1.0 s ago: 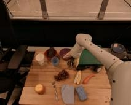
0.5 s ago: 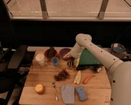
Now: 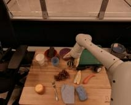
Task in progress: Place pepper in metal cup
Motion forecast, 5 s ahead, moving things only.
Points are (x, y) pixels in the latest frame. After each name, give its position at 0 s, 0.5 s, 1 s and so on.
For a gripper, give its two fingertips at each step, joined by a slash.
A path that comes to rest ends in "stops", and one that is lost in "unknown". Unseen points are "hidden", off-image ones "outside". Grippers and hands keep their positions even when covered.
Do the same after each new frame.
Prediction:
robot's right gripper: (75, 67)/(64, 59) (75, 67)/(64, 59) (75, 67)/(64, 59) (80, 68)/(68, 61) (88, 73)/(76, 65) (93, 78)/(81, 68) (92, 78)/(81, 68) (94, 82)/(83, 73) (92, 84)/(84, 76) (89, 81)/(87, 79) (89, 79)/(88, 79)

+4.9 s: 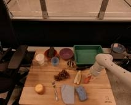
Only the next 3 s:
orange chili pepper: (89, 78) (93, 71) (93, 64) (82, 62) (73, 61) (70, 61) (70, 62)
robot's right gripper: (89, 80)/(88, 79) (93, 74)/(93, 73) (93, 65)/(92, 64) (82, 63)/(81, 62) (73, 61)/(72, 61) (71, 64)/(67, 61) (74, 67)/(64, 59)

